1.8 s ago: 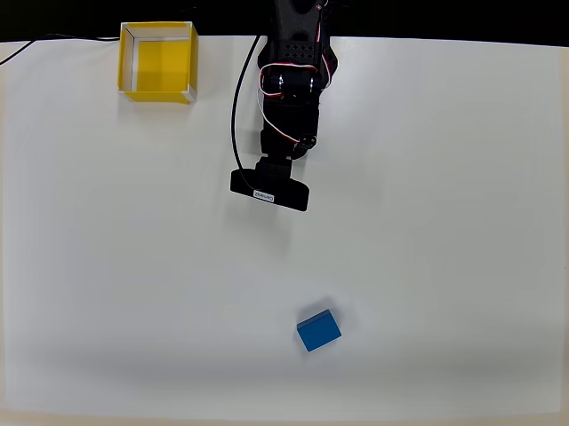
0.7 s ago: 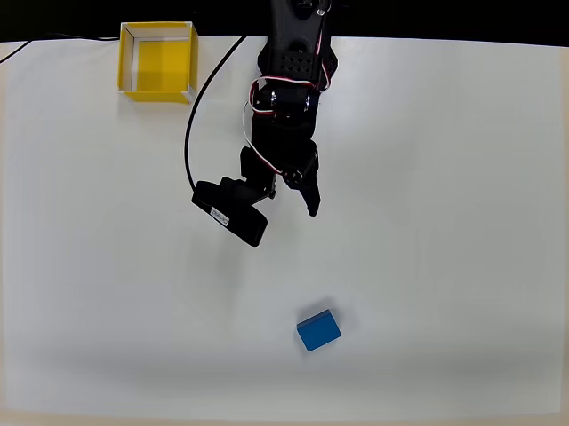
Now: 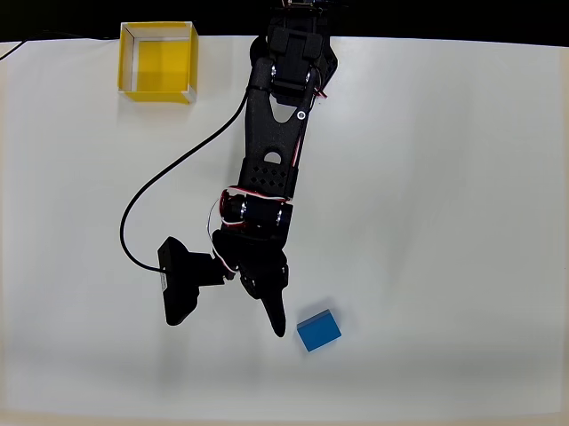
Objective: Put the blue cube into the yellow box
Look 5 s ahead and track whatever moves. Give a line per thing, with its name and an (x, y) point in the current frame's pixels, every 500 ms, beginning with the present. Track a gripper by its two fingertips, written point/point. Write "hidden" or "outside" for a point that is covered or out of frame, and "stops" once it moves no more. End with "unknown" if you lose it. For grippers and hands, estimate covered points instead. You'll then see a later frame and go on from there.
blue cube: (319, 330) (319, 330) (319, 331) (321, 335) (323, 338) (325, 341) (328, 340) (281, 312) (192, 259) (98, 172) (87, 100)
gripper: (249, 283)/(276, 333) (278, 316)/(306, 364) (295, 326)/(324, 370) (313, 326)/(340, 364) (313, 326)/(331, 352) (314, 332)/(329, 350) (315, 326)/(332, 342) (302, 317)/(326, 331) (172, 249)/(190, 270) (82, 155)/(88, 180) (82, 83)/(83, 107)

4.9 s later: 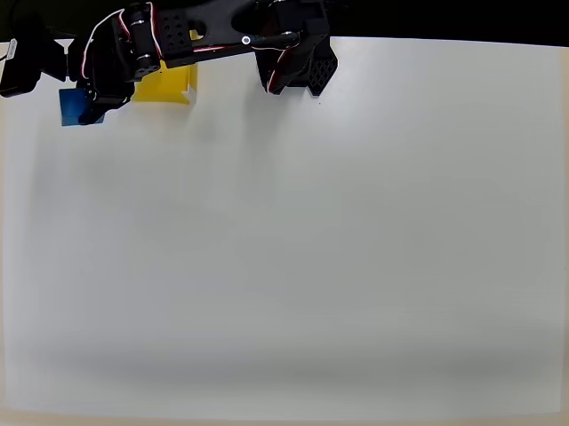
blue cube: (82, 106) (106, 77) (130, 59) (145, 53) (150, 51) stops
gripper: (77, 93)/(79, 117) (98, 53)/(98, 77) (128, 47)/(127, 71) (142, 36)/(139, 60) (155, 41)/(153, 65) (160, 43)/(159, 62) (145, 70)/(145, 70) (199, 177)/(199, 177) (269, 195)/(269, 195) (288, 180)/(288, 180) (288, 159)/(288, 159)

